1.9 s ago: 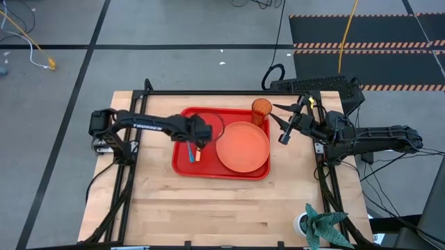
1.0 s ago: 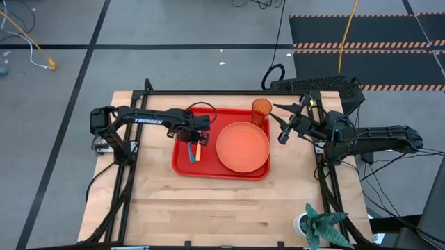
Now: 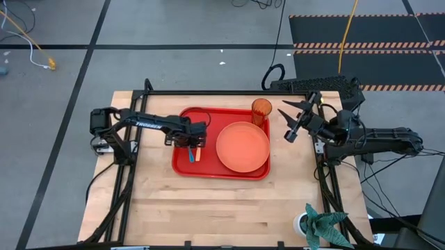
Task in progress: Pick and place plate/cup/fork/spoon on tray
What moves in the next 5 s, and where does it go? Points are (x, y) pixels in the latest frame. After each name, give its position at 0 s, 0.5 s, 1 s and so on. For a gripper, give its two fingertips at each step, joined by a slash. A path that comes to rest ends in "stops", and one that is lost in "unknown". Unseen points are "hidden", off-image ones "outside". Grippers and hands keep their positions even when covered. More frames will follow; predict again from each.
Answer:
robot's left gripper: (186, 145)/(192, 145) (185, 139)/(191, 139) (186, 140)/(190, 140) (188, 140)/(188, 140) (188, 139)/(188, 139) (187, 137)/(187, 137) (187, 137)/(188, 137) (190, 144)/(190, 144) (195, 113)/(195, 113) (201, 117)/(202, 118) (194, 109)/(195, 110)
robot's right gripper: (278, 109)/(283, 101) (278, 109)/(282, 101) (278, 109)/(282, 101) (278, 109)/(282, 101) (276, 109)/(281, 102) (275, 110)/(280, 102) (276, 110)/(280, 102) (274, 110)/(278, 103) (266, 110)/(270, 103) (253, 110)/(256, 104) (249, 127)/(251, 121)

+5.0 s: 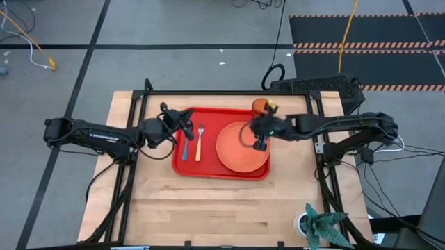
robot's left gripper: (194, 109)/(195, 110) (187, 99)/(187, 99) (183, 100)/(183, 100) (183, 100)/(183, 101) (182, 102)/(183, 102) (178, 101)/(179, 102) (185, 97)/(186, 98) (190, 103)/(190, 103) (191, 108)/(192, 108) stops
robot's right gripper: (249, 127)/(251, 121) (266, 145)/(268, 139) (274, 149)/(275, 143) (265, 150)/(266, 145) (265, 151)/(266, 145) (267, 150)/(268, 144) (256, 145)/(257, 139) (251, 141)/(251, 134) stops

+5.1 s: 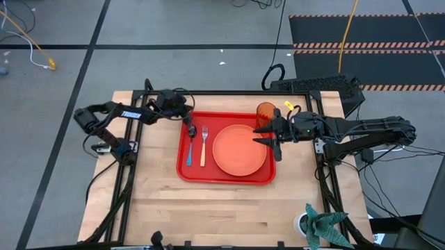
robot's left gripper: (193, 108)/(194, 108) (184, 101)/(185, 102) (188, 110)/(189, 111) (191, 113)/(191, 114) (189, 111)/(189, 112) (198, 105)/(198, 106) (185, 127)/(185, 127) (174, 133)/(174, 133) stops
robot's right gripper: (253, 139)/(253, 132) (253, 139)/(254, 132) (257, 133)/(257, 126) (257, 132)/(258, 125) (258, 131)/(259, 124) (258, 134)/(259, 127) (274, 134)/(275, 127) (288, 136)/(288, 129) (289, 136)/(289, 130) (282, 140)/(282, 135) (282, 141)/(282, 135)

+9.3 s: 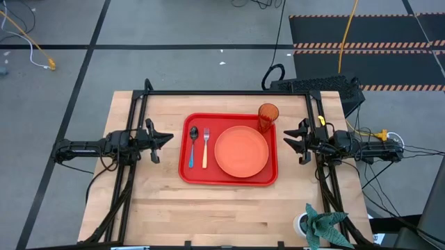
robot's right gripper: (282, 141)/(282, 135) (283, 139)/(284, 132) (290, 142)/(286, 138) (251, 164)/(249, 157) (207, 175)/(206, 169) (214, 193)/(212, 187) (216, 191)/(215, 184) (210, 191)/(209, 185) (209, 191)/(209, 185) (215, 191)/(214, 185) (221, 191)/(221, 188)

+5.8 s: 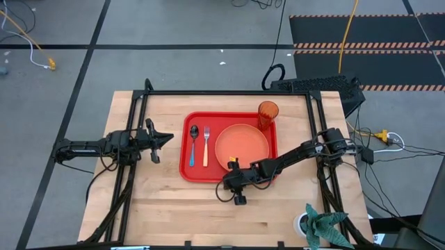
robot's right gripper: (223, 189)/(223, 188) (219, 190)/(219, 189) (213, 184)/(212, 183) (217, 189)/(216, 186) (217, 191)/(216, 184) (217, 191)/(216, 184) (217, 191)/(216, 184) (218, 191)/(217, 183) (215, 187)/(215, 180) (222, 184)/(221, 177) (225, 190)/(224, 183)

